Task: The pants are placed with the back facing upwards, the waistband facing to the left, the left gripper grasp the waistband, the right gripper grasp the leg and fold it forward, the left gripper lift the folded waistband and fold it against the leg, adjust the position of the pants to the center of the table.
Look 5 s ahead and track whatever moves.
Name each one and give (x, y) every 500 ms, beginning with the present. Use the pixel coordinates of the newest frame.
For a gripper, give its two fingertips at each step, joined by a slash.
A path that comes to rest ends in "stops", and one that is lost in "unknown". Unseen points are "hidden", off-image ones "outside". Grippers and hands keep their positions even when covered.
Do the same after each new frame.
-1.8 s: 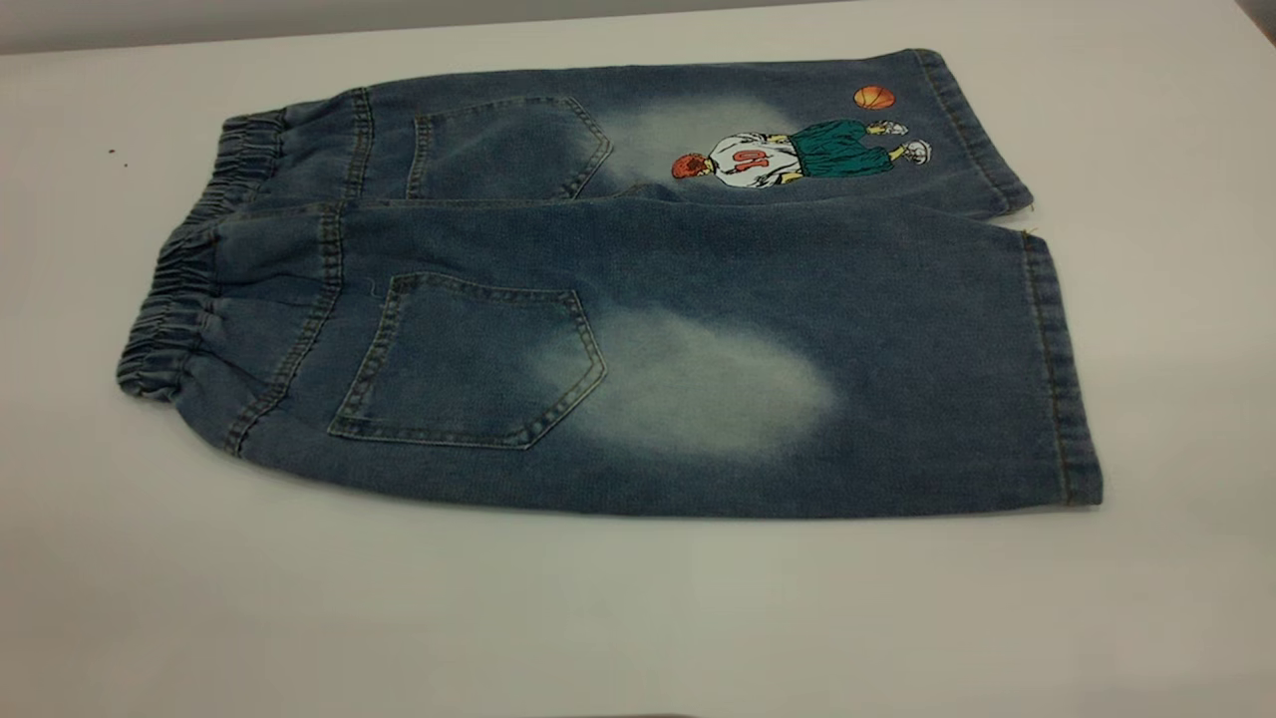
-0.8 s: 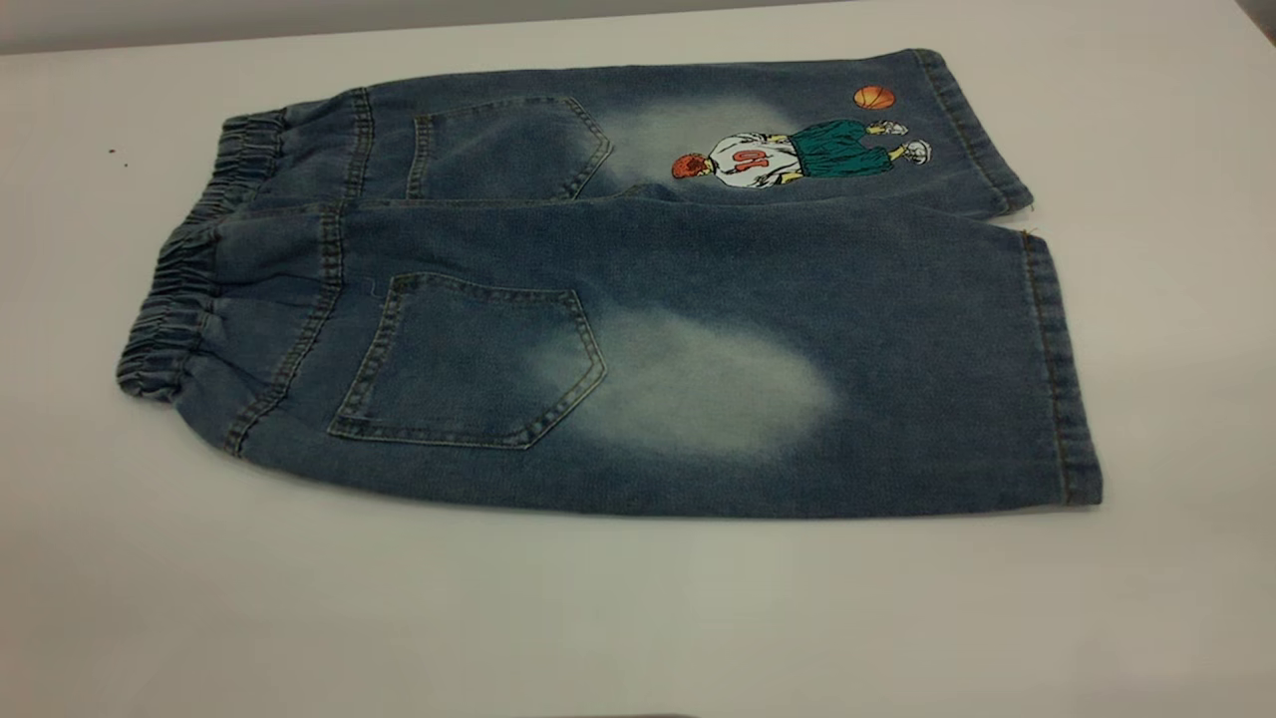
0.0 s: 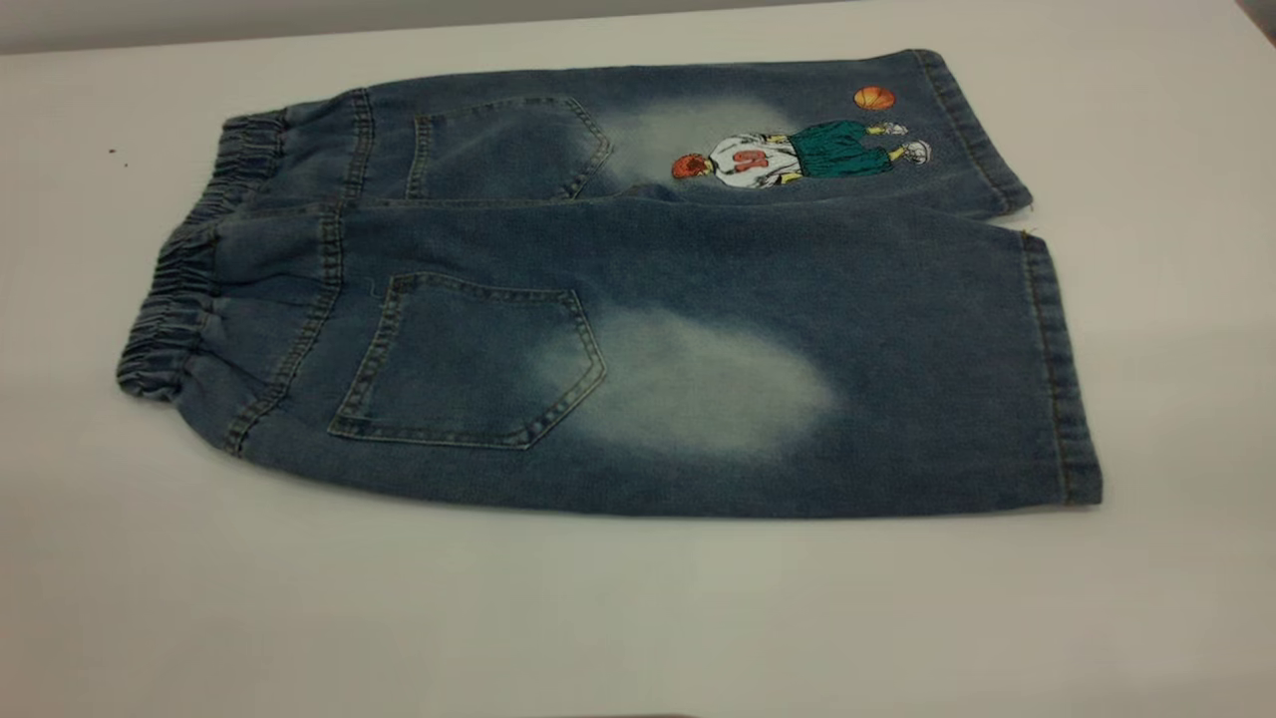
blue denim pants: (626, 287) (626, 287) (626, 287) (626, 287) (626, 287) (626, 287) (626, 287) (626, 289) (613, 293) (600, 297) (594, 299)
robot's left gripper: outside outside outside outside/(98, 292) (63, 360)/(153, 335) (114, 343)/(201, 321) (150, 371)/(234, 350) (206, 333)/(220, 329) (167, 244)/(182, 240) (146, 225)/(162, 222) (146, 223)/(162, 220)
robot's right gripper: outside outside outside outside outside outside outside outside outside (1201, 314)/(1264, 242) (1013, 519)/(1075, 437)

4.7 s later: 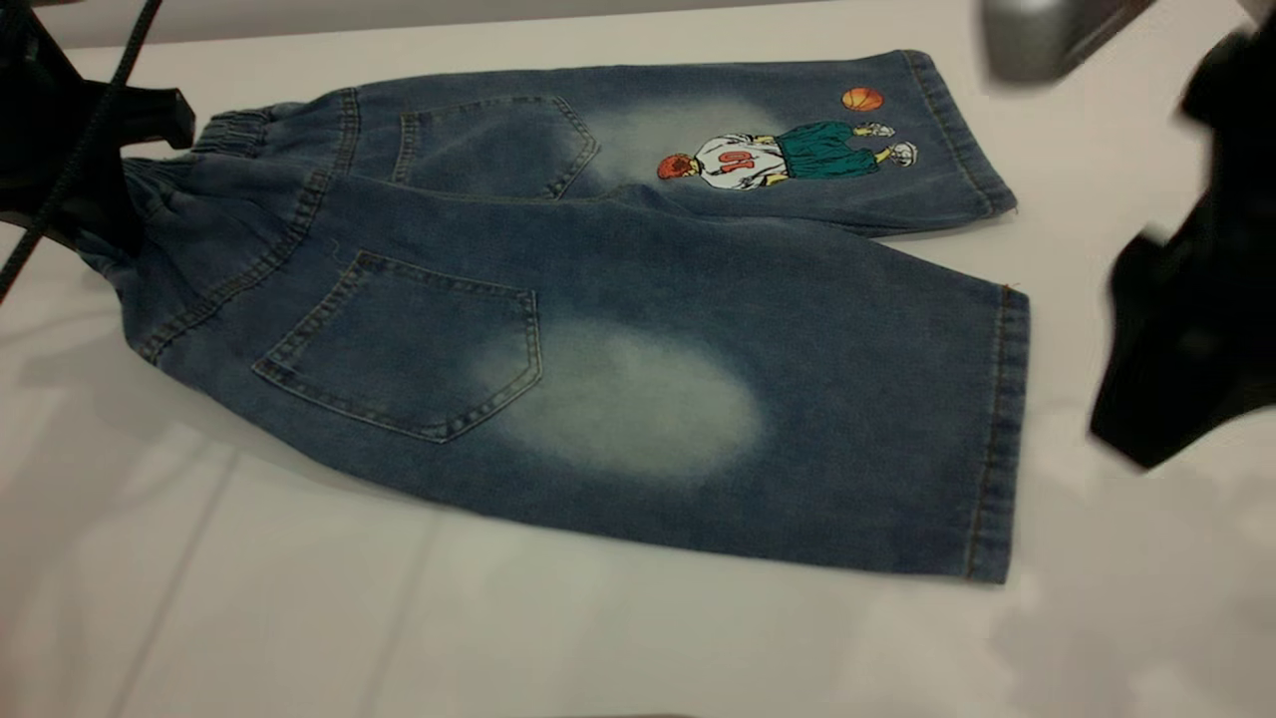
blue denim pants: (594, 299) (594, 299) (594, 299) (594, 298) (595, 291) (597, 264) (600, 215) (602, 166) (598, 143) (580, 138) (559, 134)
robot's left gripper: (146, 223)/(162, 220) (146, 223)/(162, 221) (146, 224)/(161, 221) (146, 225)/(162, 222) (147, 225)/(163, 222) (159, 220)/(174, 216) (191, 202)/(205, 194) (232, 72)/(243, 60) (257, 36)/(265, 23) (222, 15)/(227, 1) (174, 13)/outside
robot's right gripper: (1131, 434)/(1195, 354) (972, 565)/(1032, 484) (939, 593)/(997, 516) (923, 602)/(981, 527) (949, 547)/(962, 531) (947, 413)/(951, 409) (995, 154)/(1000, 153) (993, 1)/(999, 0) (977, 42)/(982, 41) (932, 6)/(936, 6) outside

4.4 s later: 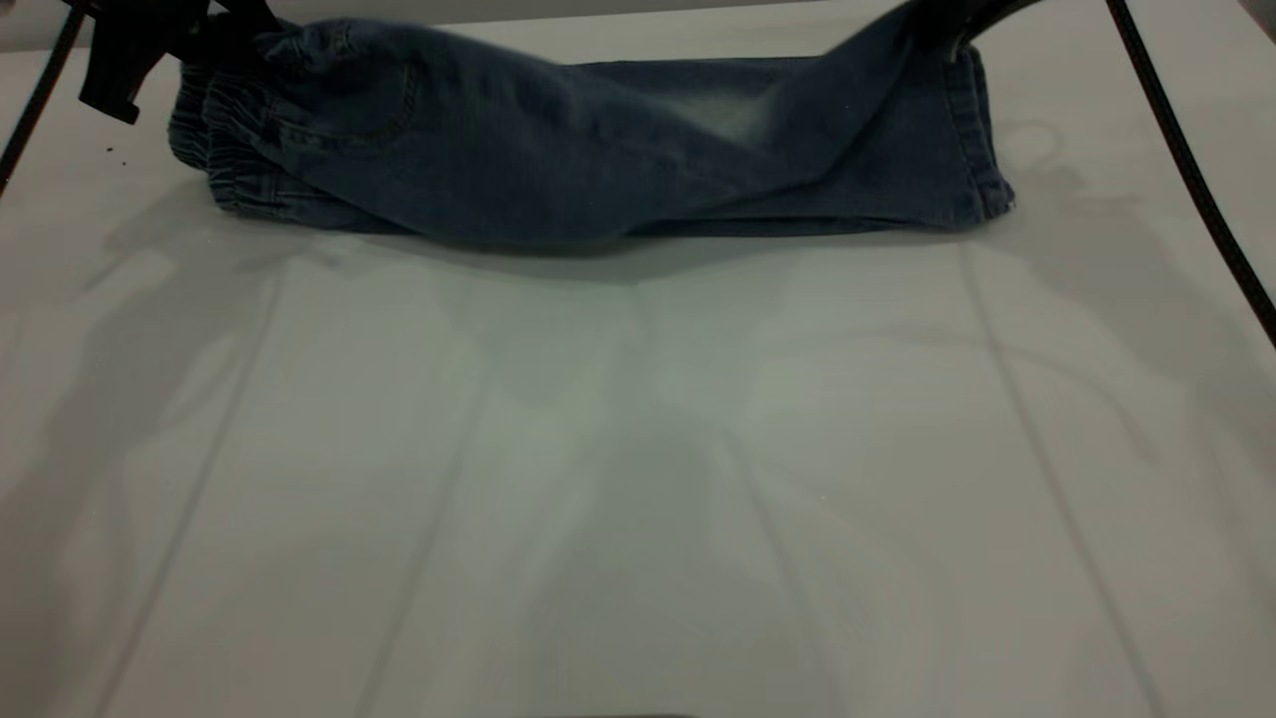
blue denim pants: (586, 140) (565, 135) (544, 130) (523, 126) (527, 120) (528, 118) (528, 118) (528, 118) (530, 118) (537, 119) (553, 124)
robot's left gripper: (244, 31)/(249, 18) outside (148, 10)/outside outside outside (66, 10)/(136, 15) outside/(190, 0) outside (171, 34)/(226, 41) (205, 73)/(253, 77) (244, 79)/(253, 78)
robot's right gripper: (937, 38)/(942, 38) outside (922, 26)/(933, 27) (892, 57)/(953, 58) (889, 35)/(954, 33) (759, 45)/(823, 39) (664, 12)/(731, 8) (612, 12)/(680, 8) (551, 35)/(619, 30) outside outside

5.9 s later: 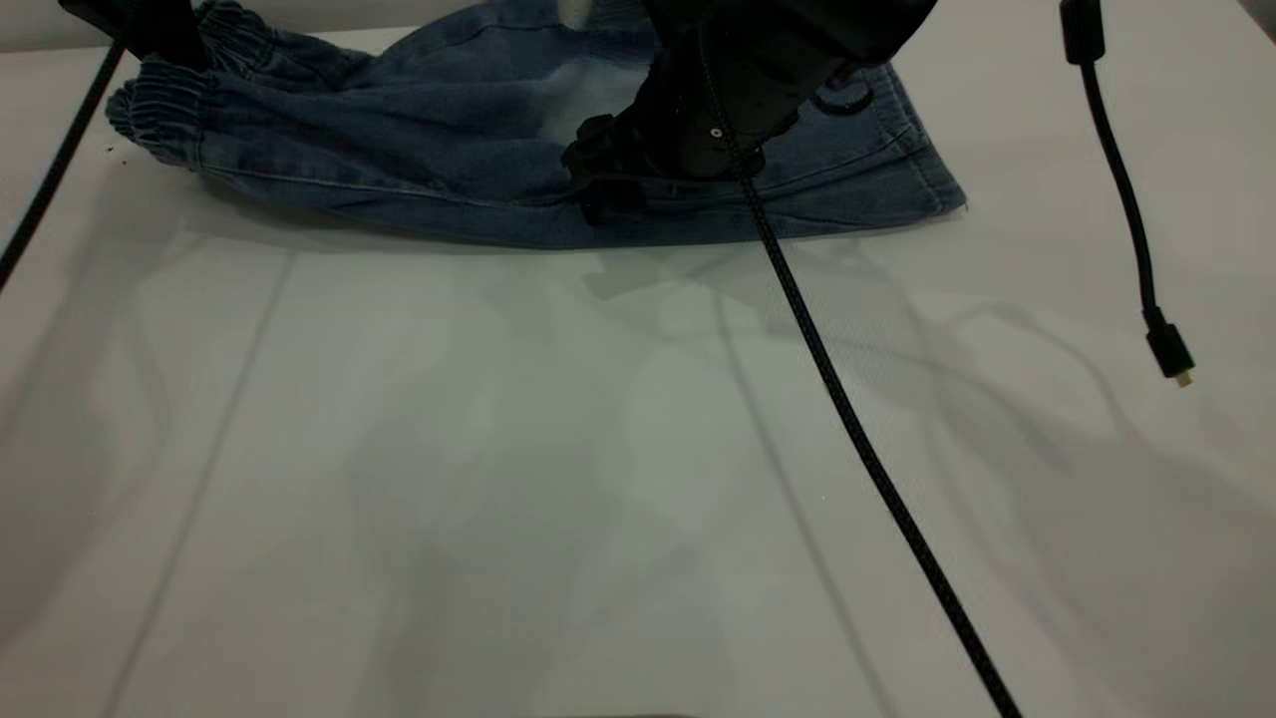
blue denim pants: (550, 134) (512, 191) (562, 186) (618, 189) (643, 206) (649, 212) stops
robot's left gripper: (212, 47)/(220, 46) outside outside outside (872, 107)/(882, 115) outside/(867, 20) (751, 37)/(817, 76) (766, 72)/(833, 108) (742, 193)/(804, 226) (760, 57)/(829, 89) (707, 67)/(746, 105)
robot's right gripper: (593, 207)/(652, 193) (442, 249)/(504, 231) outside outside outside outside outside outside stops

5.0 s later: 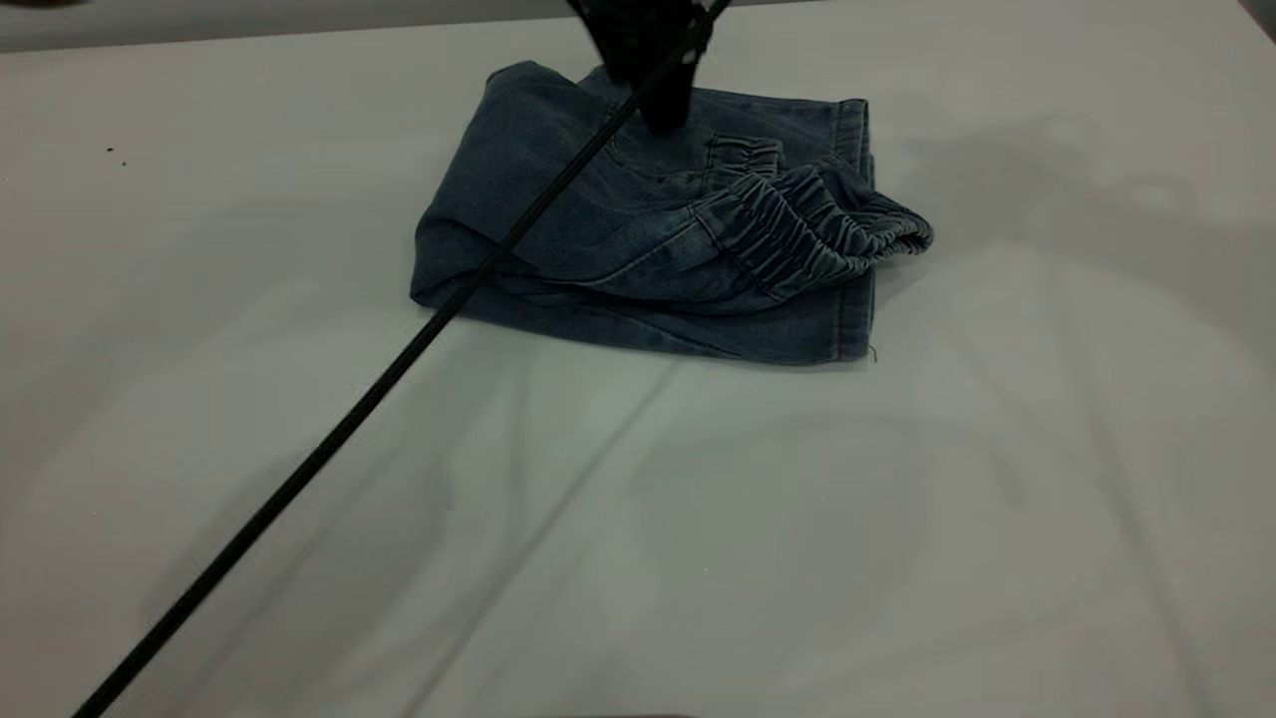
robot's left gripper: (716, 72)/(750, 112) (701, 188)/(725, 227) (670, 196)/(726, 212) (716, 213)/(775, 225) (753, 98)/(814, 109) outside outside outside outside outside outside

